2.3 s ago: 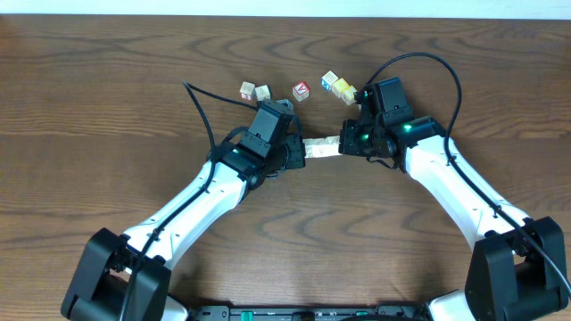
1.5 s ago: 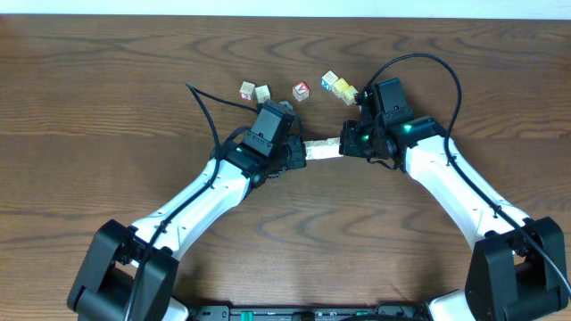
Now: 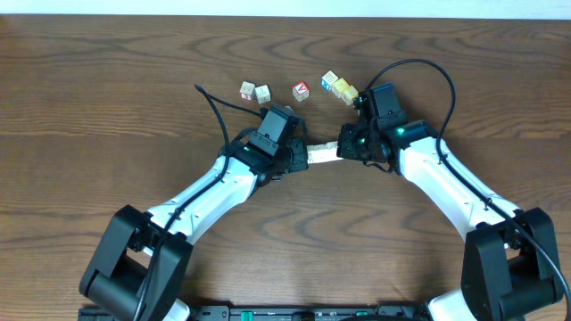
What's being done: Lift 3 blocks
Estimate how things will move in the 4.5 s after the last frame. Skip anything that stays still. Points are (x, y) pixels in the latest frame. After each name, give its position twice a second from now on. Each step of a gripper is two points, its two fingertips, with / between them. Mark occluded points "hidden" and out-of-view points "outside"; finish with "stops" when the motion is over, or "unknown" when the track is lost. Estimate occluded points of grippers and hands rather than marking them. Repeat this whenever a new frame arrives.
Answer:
white wooden block: (307, 155) (309, 156) (309, 159) (310, 163) (310, 166) (310, 166) (310, 169) stops
white wooden block with drawing: (321, 153) (322, 159) (323, 162) (323, 165) (324, 168) stops
white wooden block: (335, 151) (335, 161) (336, 164) (336, 167) (336, 169) stops
robot's left gripper: (300, 154)/(301, 154) (301, 153)/(302, 153) (300, 158)/(301, 157) (301, 164)/(302, 164) (302, 162)/(303, 162) (302, 163)/(303, 162) (302, 167)/(304, 166) stops
robot's right gripper: (341, 145)/(341, 145) (340, 157)/(340, 157) (340, 156)/(340, 156) (340, 157)/(340, 157) (340, 164)/(340, 164) (340, 165)/(340, 165) (341, 164)/(341, 164) (342, 165)/(342, 165) stops

